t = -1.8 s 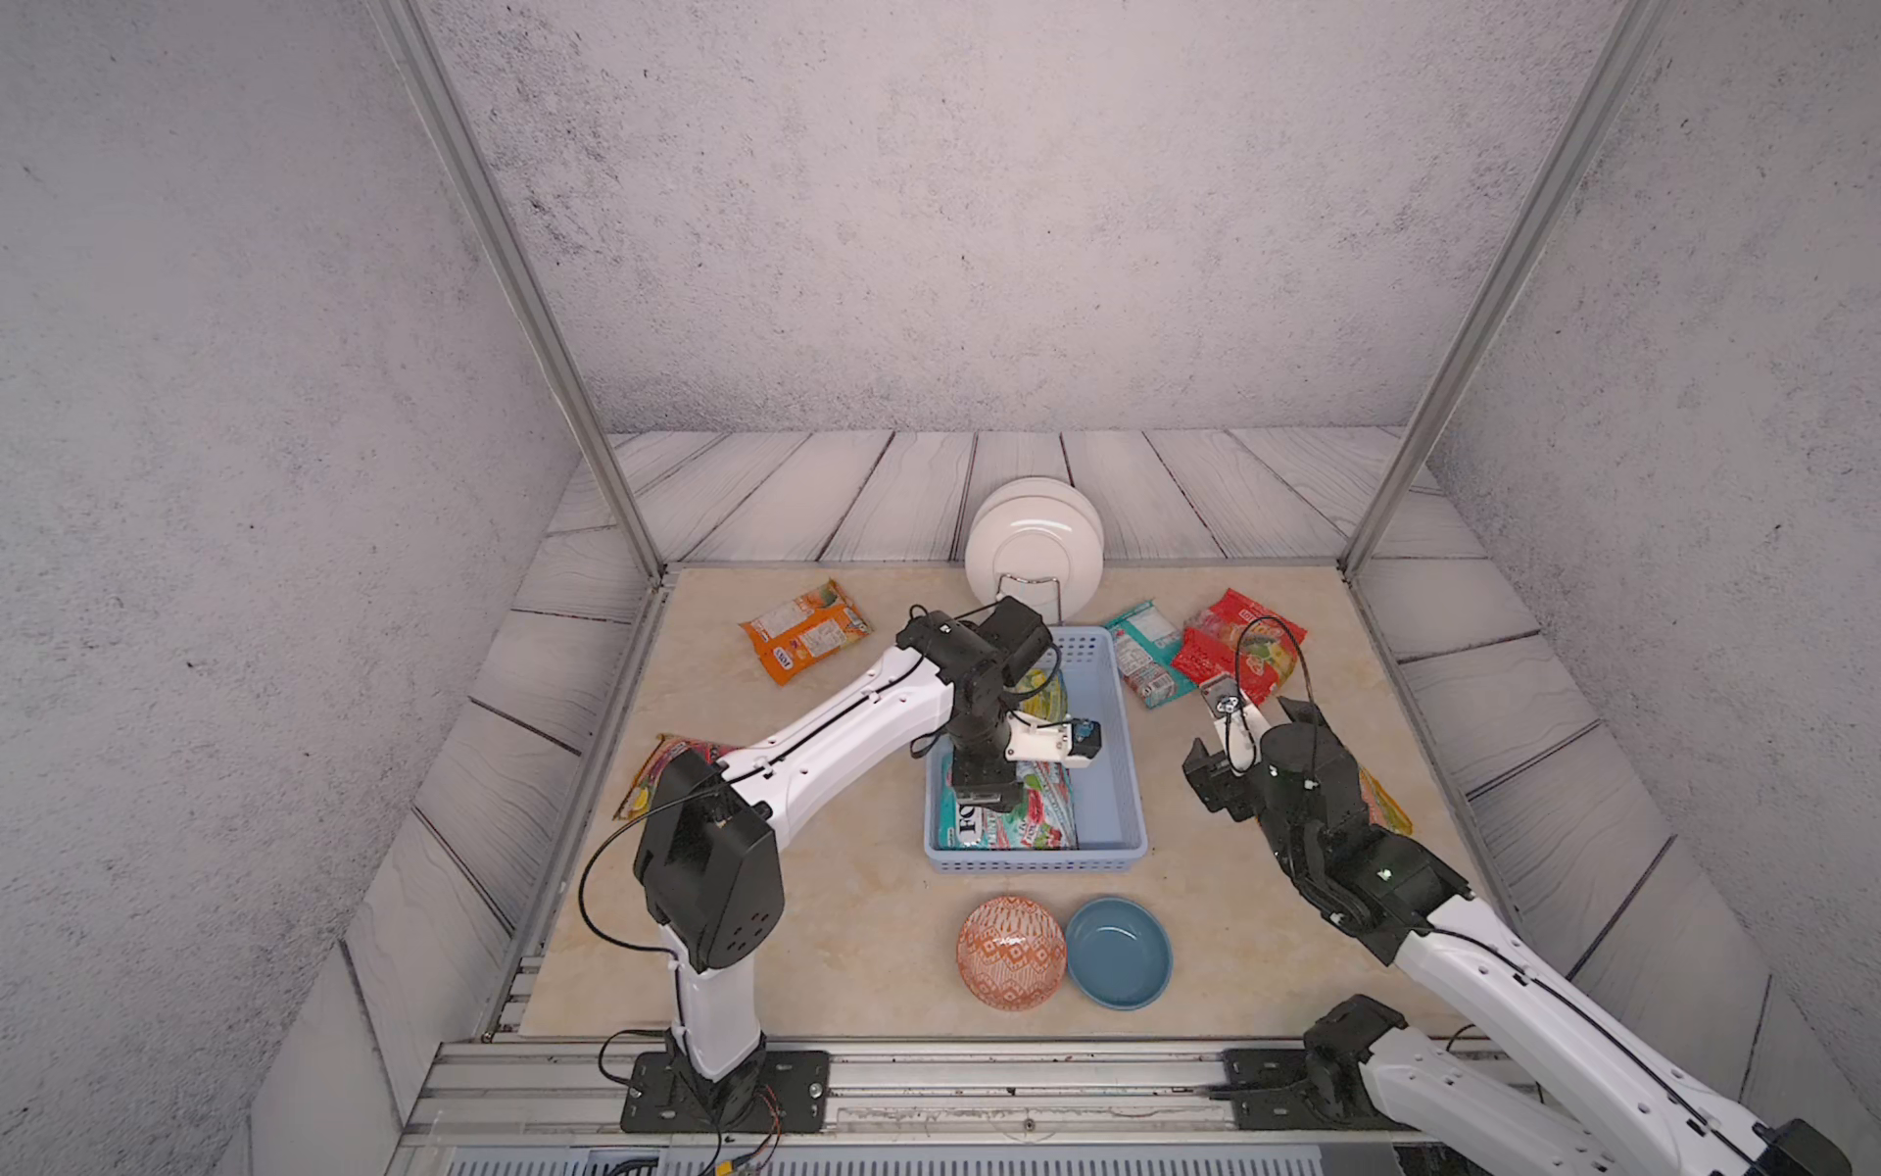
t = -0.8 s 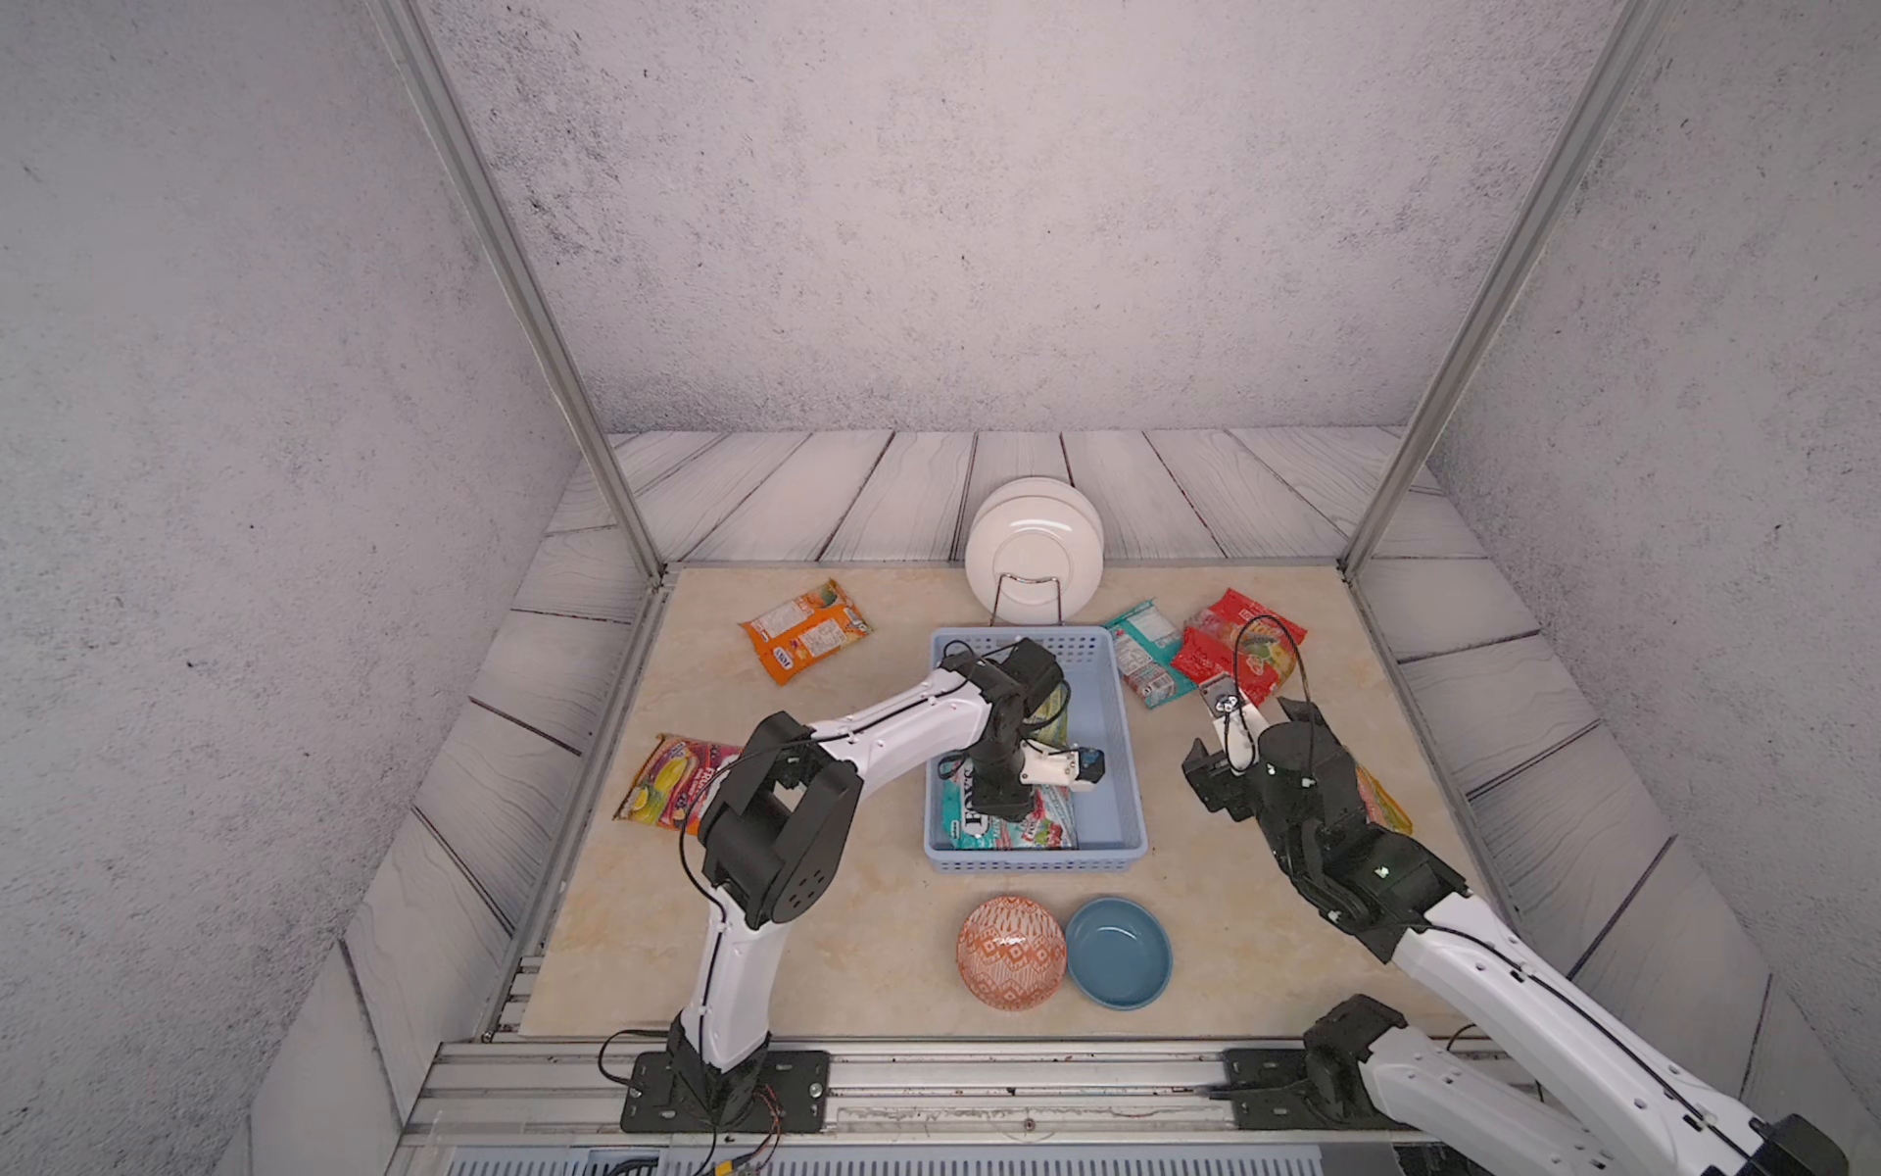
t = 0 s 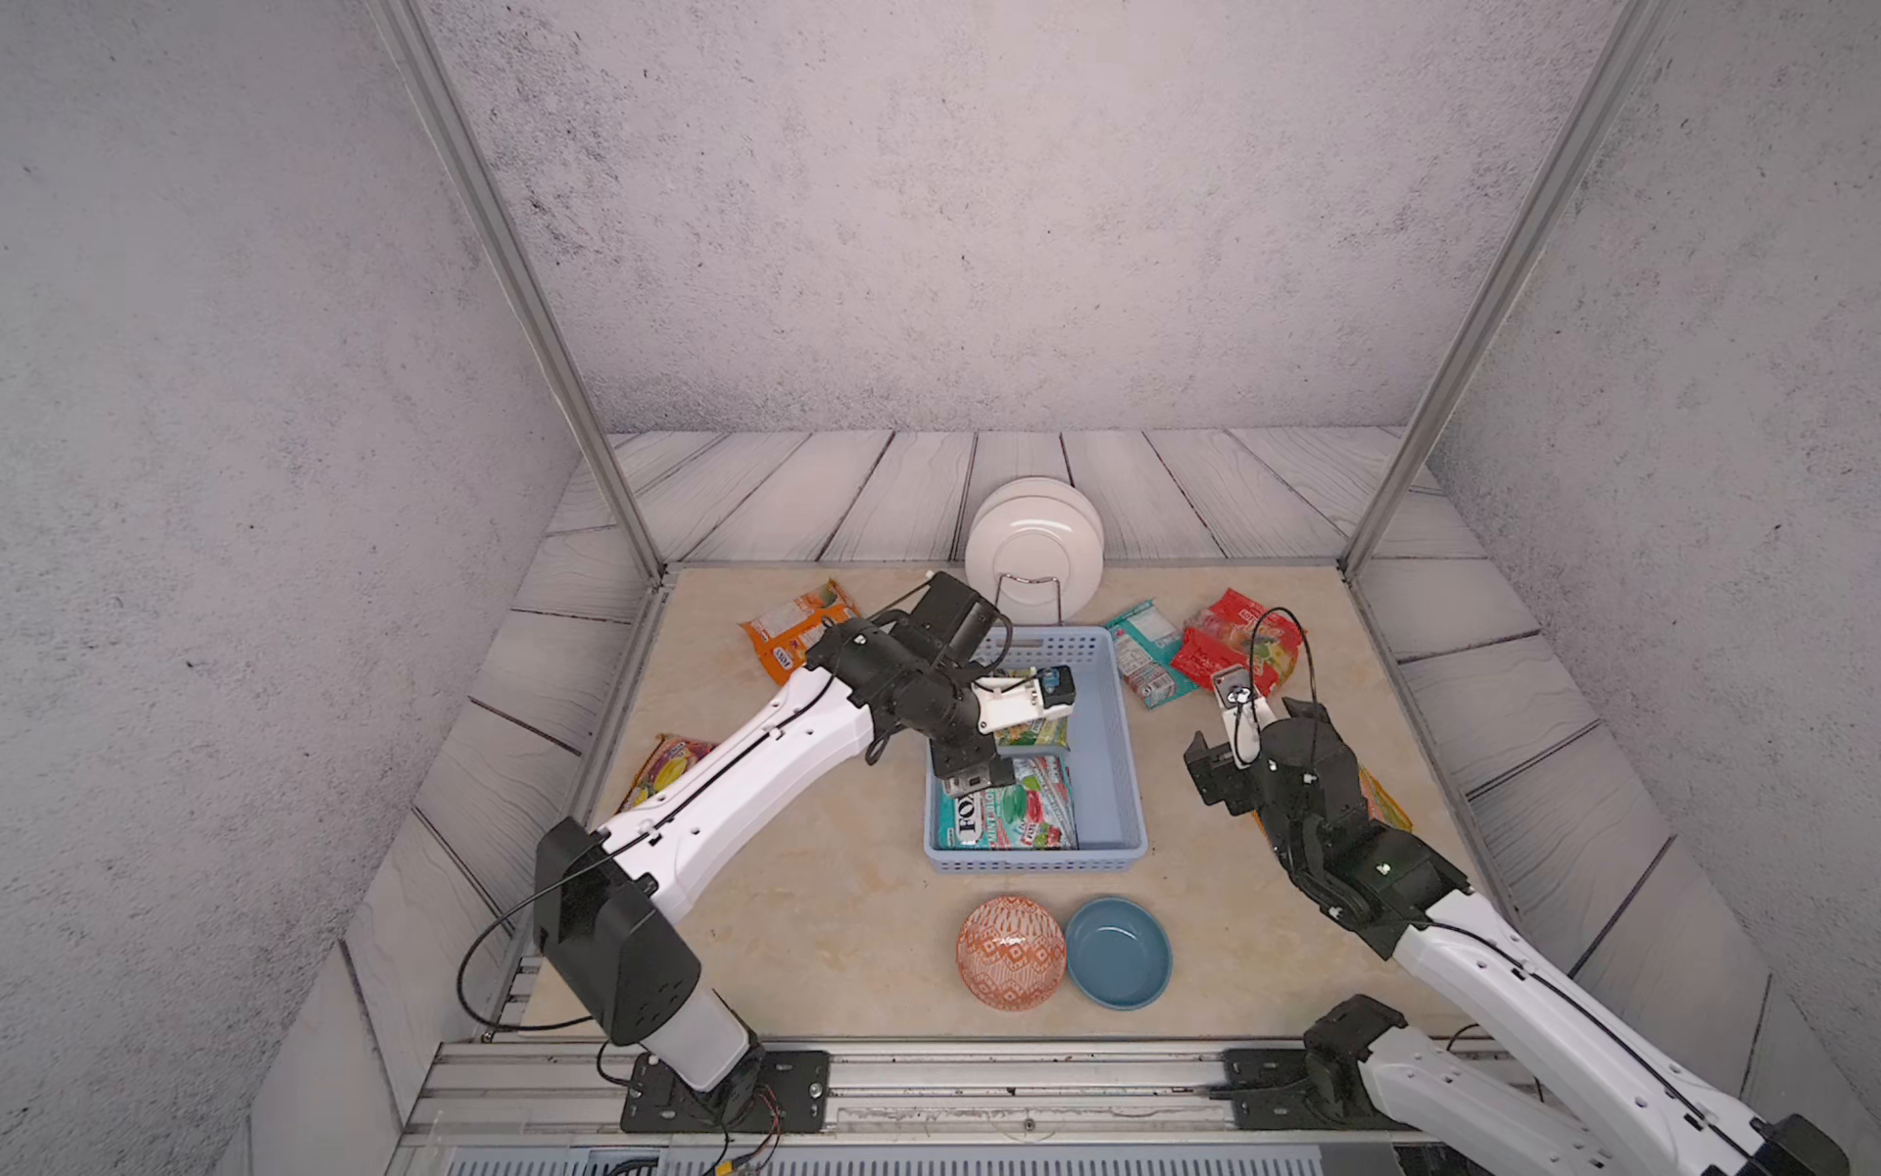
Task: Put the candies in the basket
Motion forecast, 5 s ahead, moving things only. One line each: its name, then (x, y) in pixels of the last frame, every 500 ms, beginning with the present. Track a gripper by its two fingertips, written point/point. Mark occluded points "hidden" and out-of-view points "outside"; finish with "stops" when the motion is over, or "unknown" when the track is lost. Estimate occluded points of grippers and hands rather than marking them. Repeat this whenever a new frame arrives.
orange Fox's candy bag: (1323, 806) (1323, 806) (1323, 806) (1323, 806) (1319, 804) (1315, 803) (1311, 803) (1311, 803) (1316, 804) (1311, 797) (1276, 767)
robot's left gripper: (996, 711)/(1010, 782) (889, 675)/(939, 742) (801, 662)/(872, 695) (777, 663)/(848, 686) stops
robot's right gripper: (1202, 735)/(1286, 704) (1211, 693)/(1302, 681) (1234, 680)/(1326, 687) (1276, 710)/(1357, 735) (1282, 733)/(1345, 765) (1270, 745)/(1319, 770) (1266, 752)/(1309, 776) (1271, 758)/(1301, 777) (1287, 769)/(1290, 772) (1285, 763)/(1286, 764) (1274, 734)/(1276, 735)

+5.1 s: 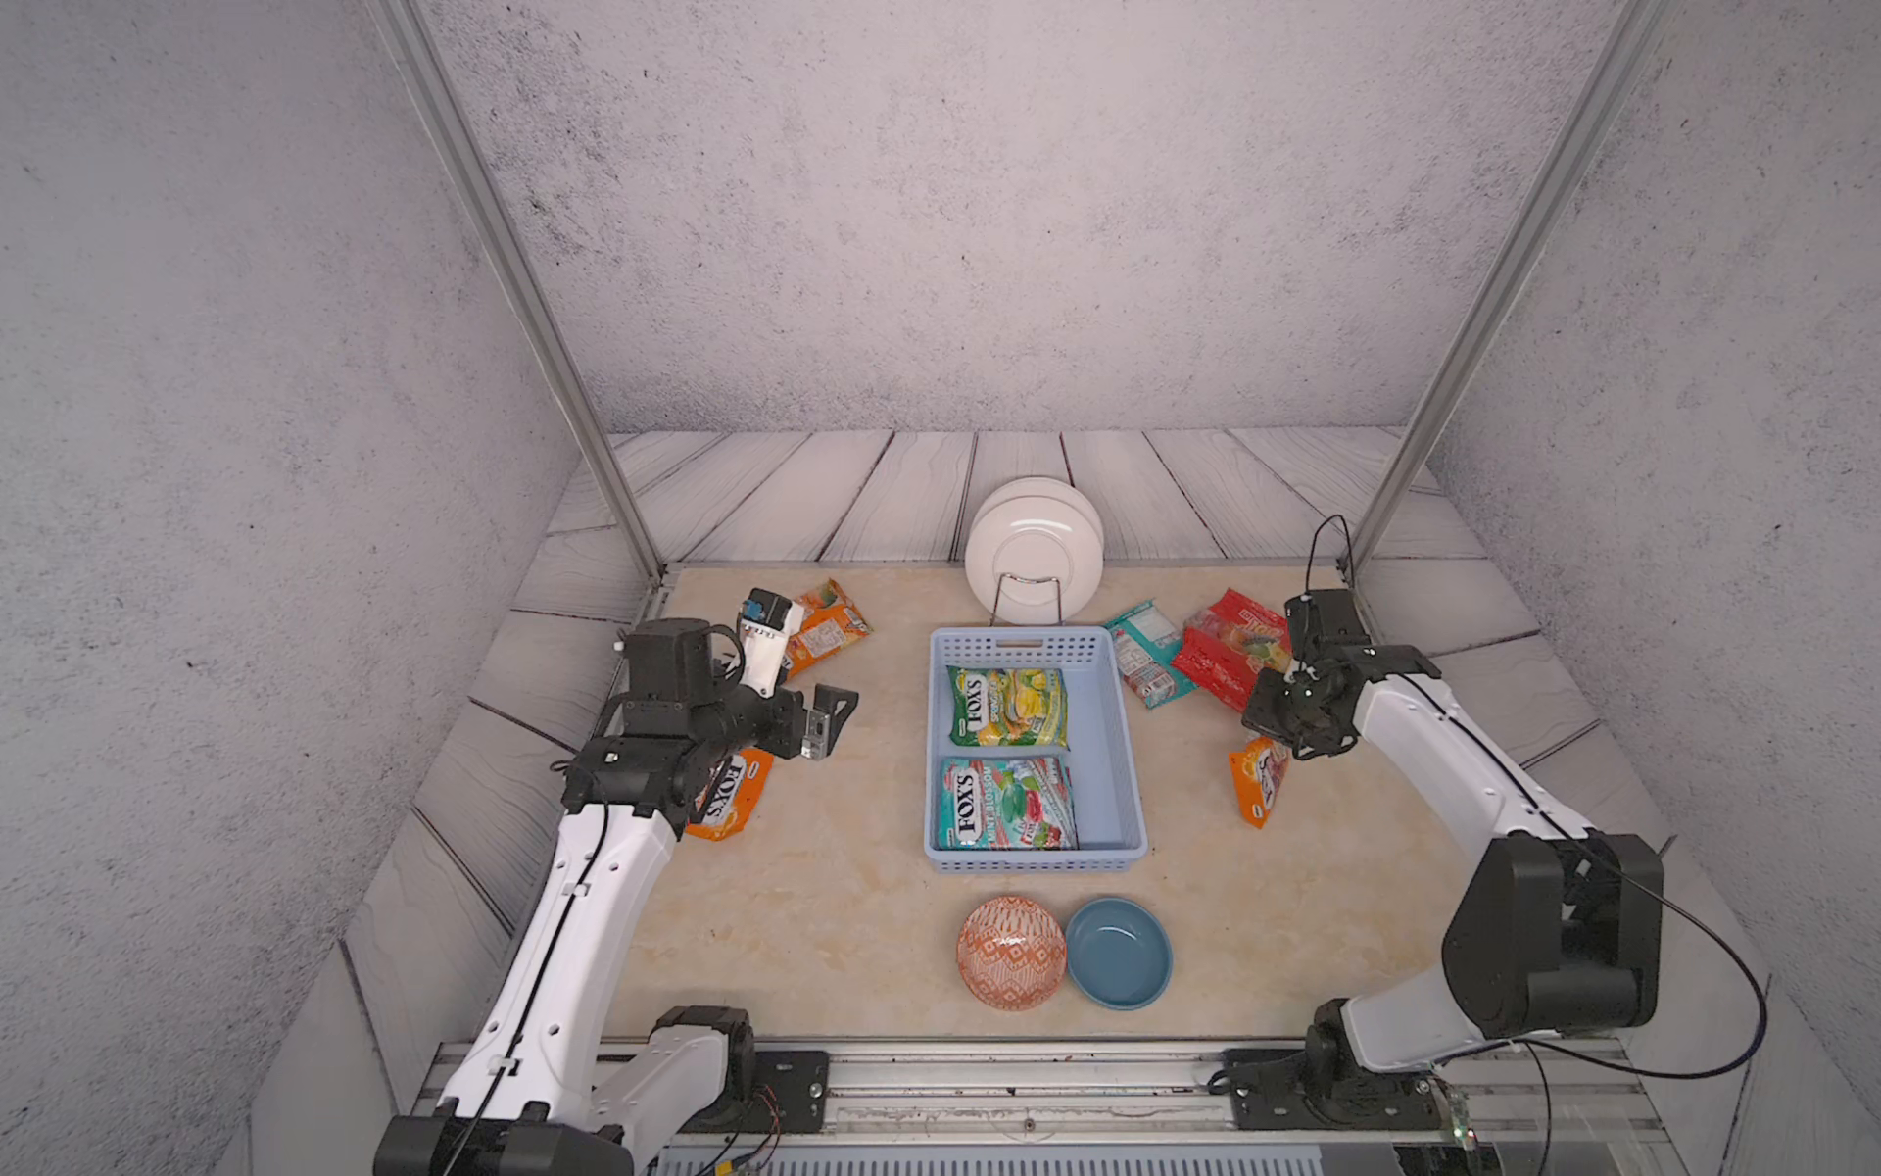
orange Fox's candy bag: (1270, 761) (1212, 673) (1134, 626) (1062, 633) (1006, 646) (1000, 675) (996, 694) stops
robot's right gripper: (1267, 725)/(1269, 726) (1225, 655)/(1227, 655) (1137, 630)/(1139, 629) (1057, 660)/(1058, 658) (1022, 639)/(1022, 637) (1007, 659)/(1007, 657) (1012, 702)/(1012, 700) (1005, 727)/(1000, 703) (992, 703)/(1007, 664) (983, 686)/(1019, 657) (984, 712)/(1020, 687)

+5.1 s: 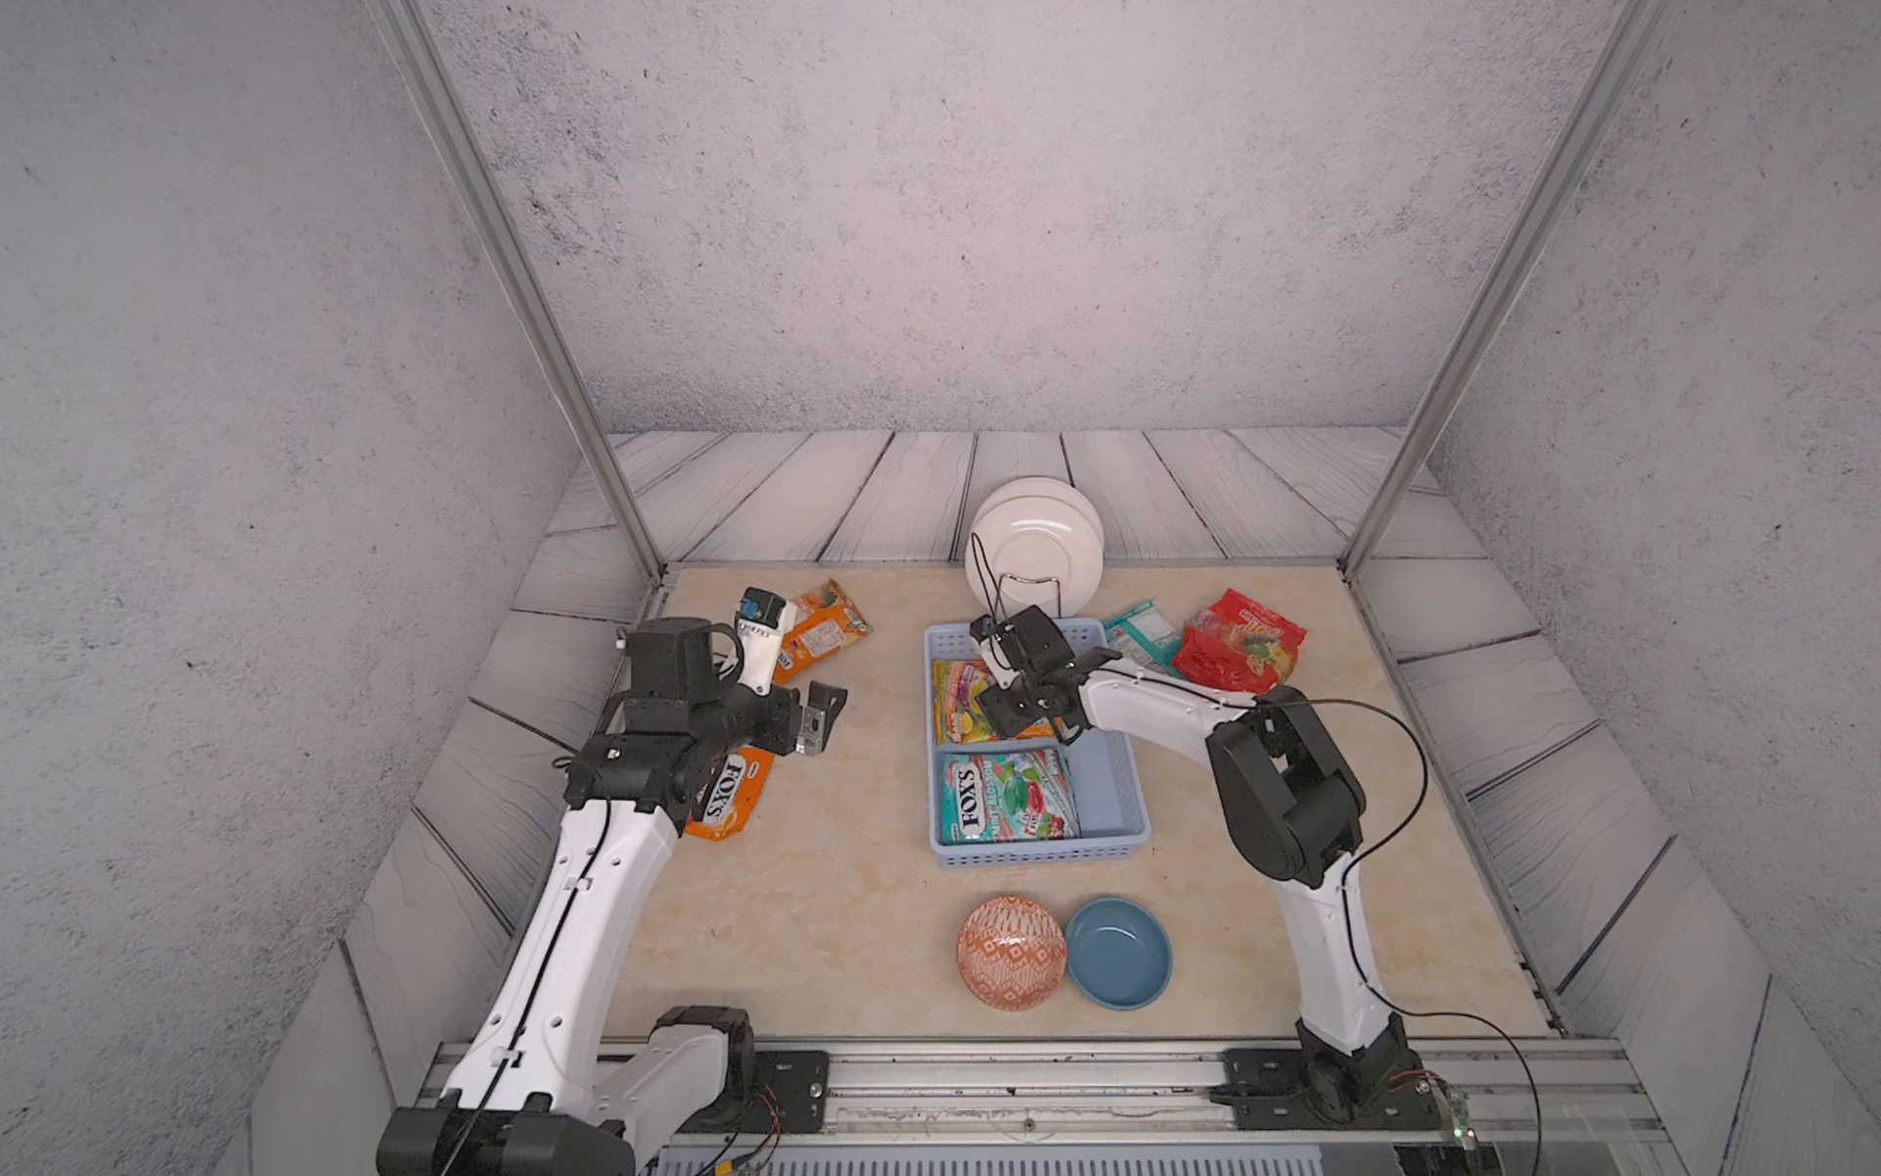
orange Fox's candy bag: (697, 785) (697, 785) (697, 785) (697, 785) (697, 785) (697, 785) (700, 784) (704, 777) (709, 764) (737, 725) (788, 653)
robot's left gripper: (770, 673)/(843, 695) (747, 673)/(824, 693) (717, 685)/(798, 697) (669, 738)/(750, 719) (649, 796)/(706, 749) (664, 825)/(702, 776) (673, 840)/(703, 794) (687, 813)/(693, 803) (692, 801)/(696, 795) (707, 731)/(712, 727) (762, 659)/(768, 661)
robot's right gripper: (984, 712)/(1021, 688) (1004, 680)/(1050, 652) (1066, 698)/(1130, 659) (1151, 709)/(1228, 674) (1186, 722)/(1268, 695) (1194, 719)/(1278, 696) (1198, 715)/(1284, 694) stops

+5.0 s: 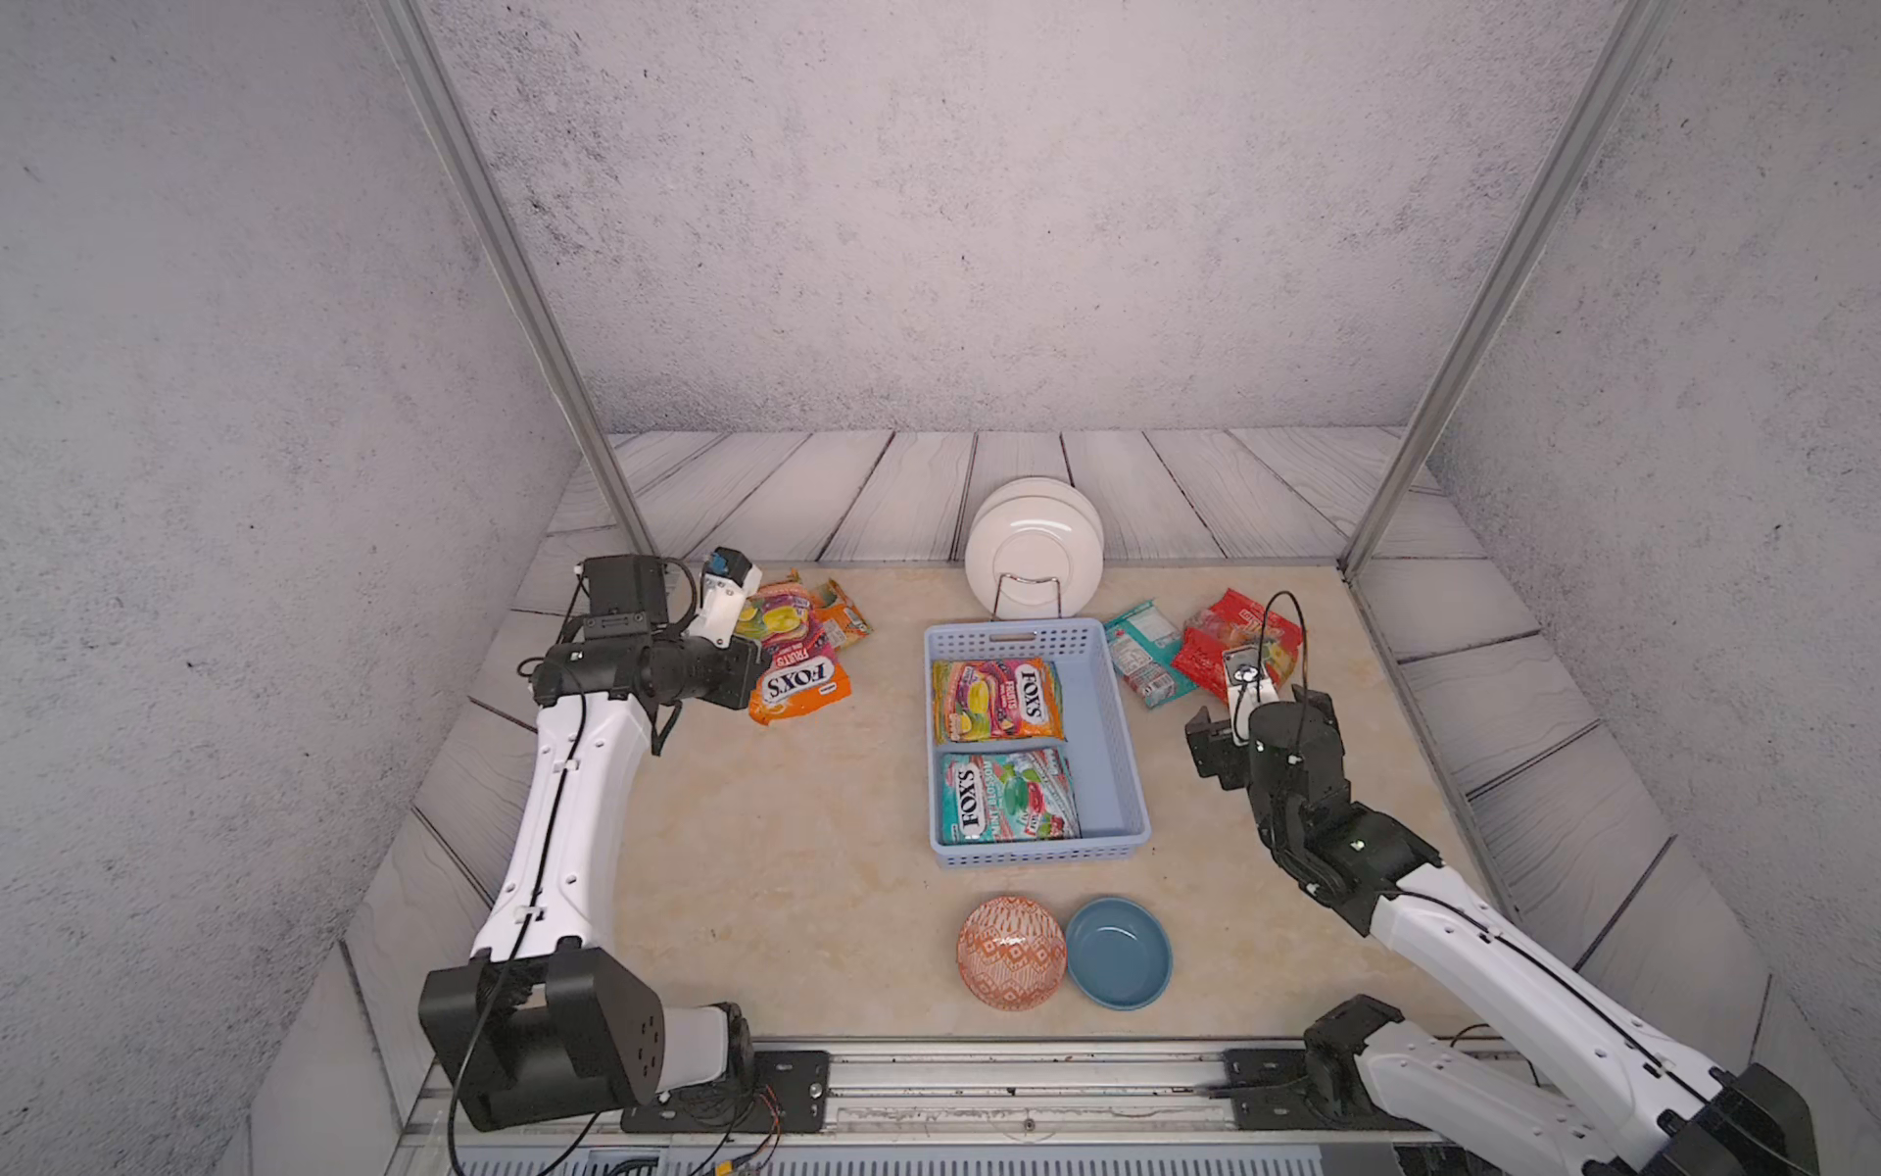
orange Fox's candy bag: (788, 653) (873, 664) (938, 711) (1002, 759) (1008, 791) stops
robot's left gripper: (762, 659)/(768, 661) (840, 663)/(843, 670) (938, 695)/(938, 703) (988, 728)/(985, 736) (1000, 757)/(996, 763) (1008, 747)/(988, 798) (953, 652)/(963, 733) (834, 640)/(893, 703) (780, 666)/(851, 701) stops
robot's right gripper: (1207, 710)/(1295, 691) (1208, 709)/(1296, 690) (1209, 710)/(1297, 690) (1214, 709)/(1303, 689) (1215, 711)/(1303, 691) (1208, 715)/(1294, 695) (1189, 724)/(1270, 698) (1153, 712)/(1218, 689) (1075, 729)/(1131, 703) (1006, 743)/(1052, 715) (992, 776)/(1031, 751)

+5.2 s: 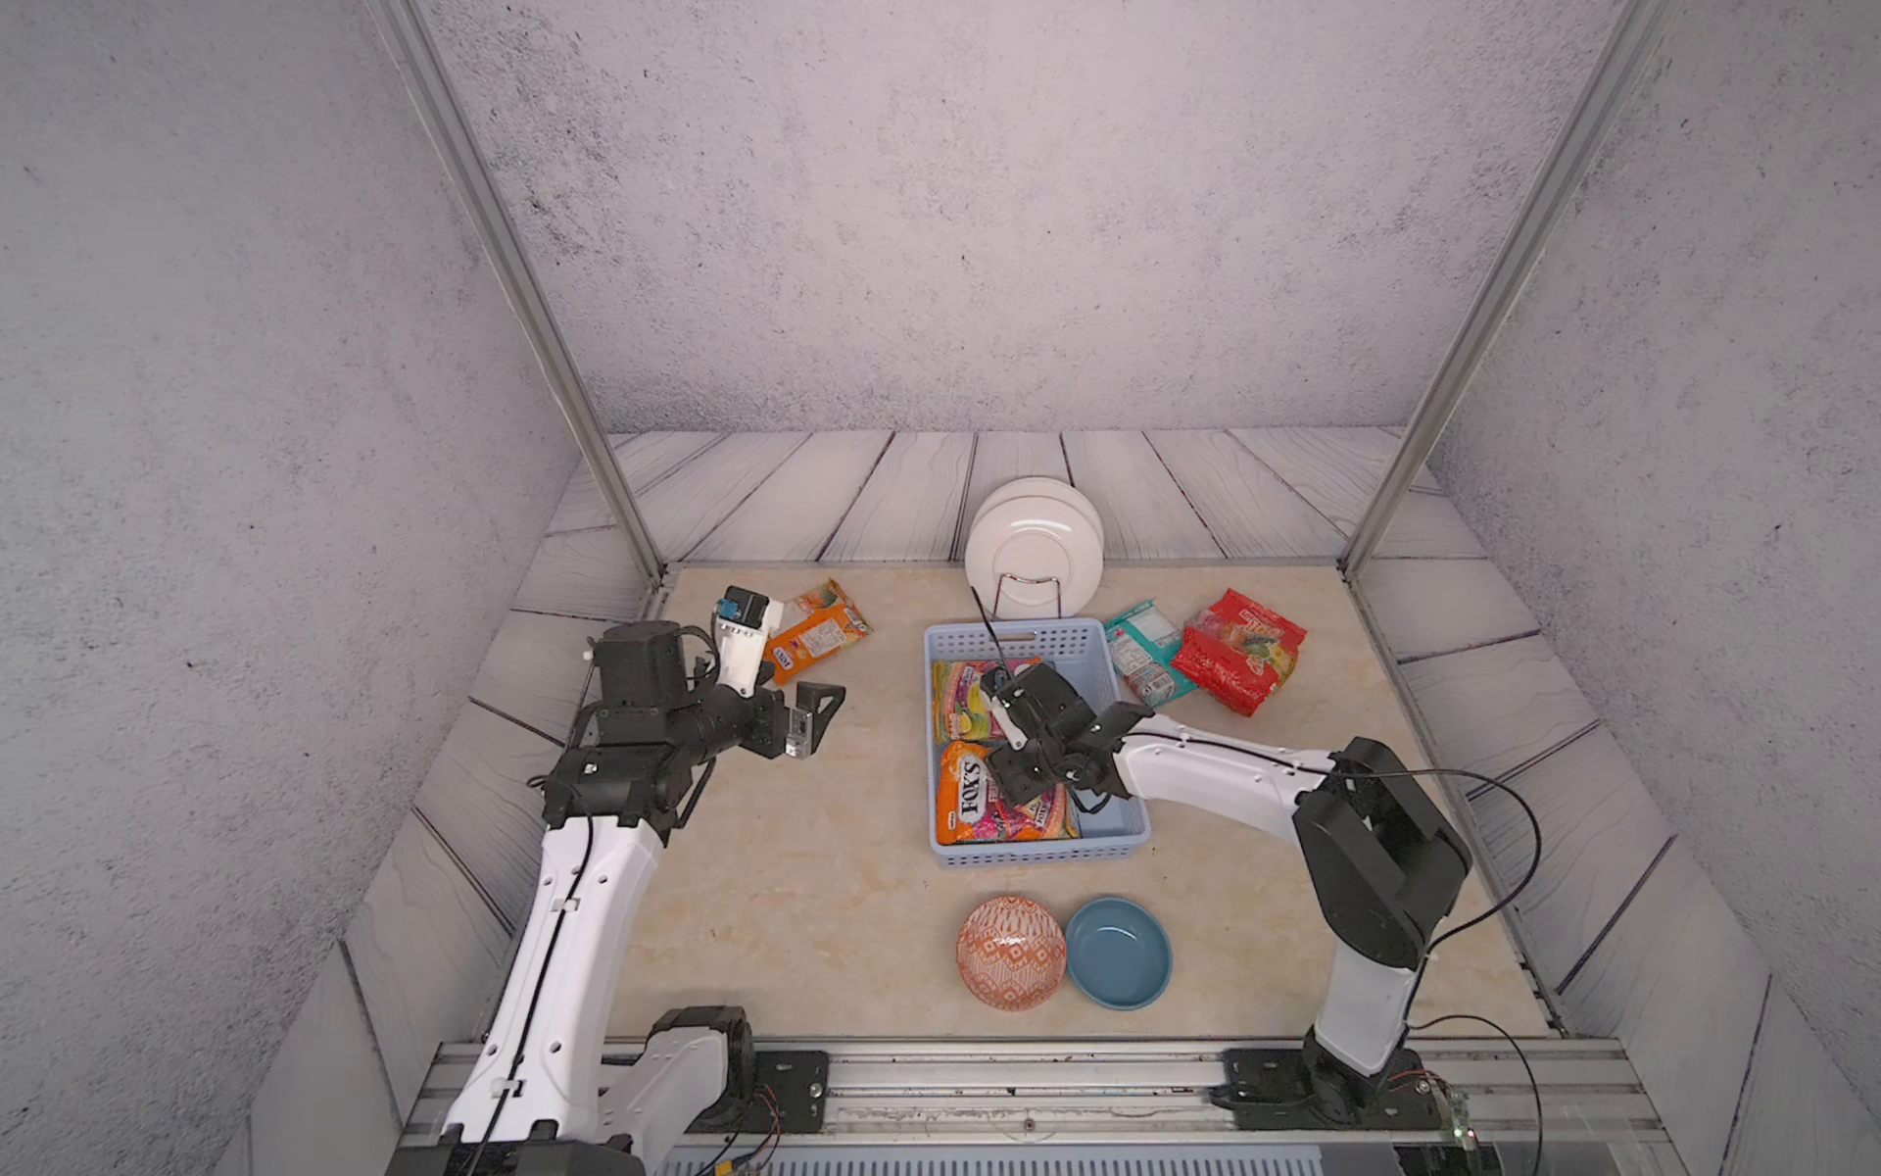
teal candy bag with white label: (1149, 653) (1149, 653) (1149, 653) (1149, 653) (1149, 653) (1152, 655) (1151, 649) (1146, 629) (1112, 618) (1035, 620) (980, 648)
robot's right gripper: (994, 774)/(1034, 748) (1035, 710)/(1078, 680) (1122, 611)/(1171, 591) (1135, 638)/(1178, 619) (1123, 664)/(1161, 649) (1119, 679)/(1154, 664) (1138, 669)/(1139, 669) (1152, 654)/(1153, 653) (1160, 604)/(1161, 604) (1080, 630)/(1080, 629) (1023, 634)/(1024, 633)

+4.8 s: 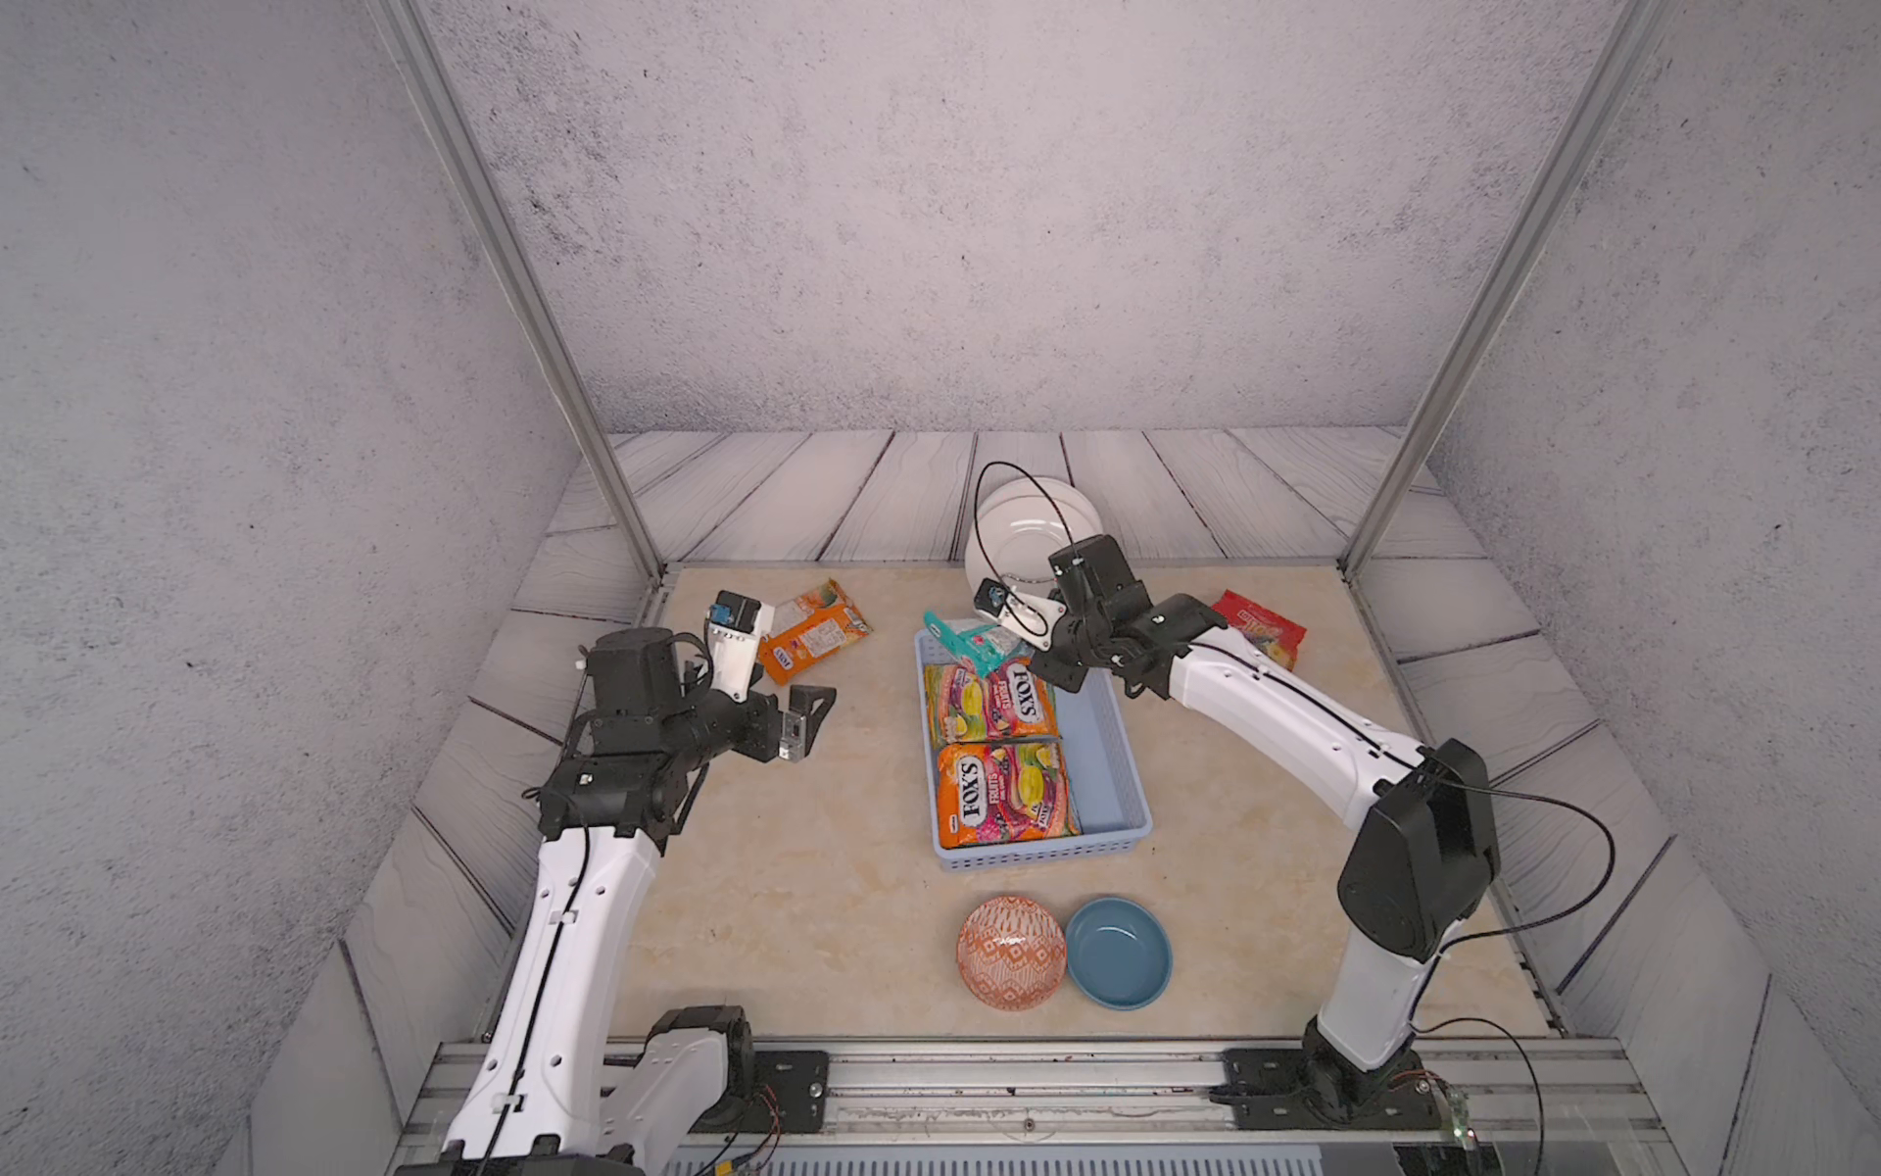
teal candy bag with white label: (982, 641) (979, 656) (983, 684) stops
robot's right gripper: (1031, 638)/(1032, 637) (1019, 651)/(1019, 650) (1010, 682)/(1010, 681) (1006, 710)/(1007, 708) (986, 714)/(1001, 685) (972, 655)/(1014, 628) (965, 688)/(1003, 671) (966, 695)/(1000, 674) (984, 694)/(1018, 673) (998, 692)/(1032, 669) (1096, 602)/(1145, 589)

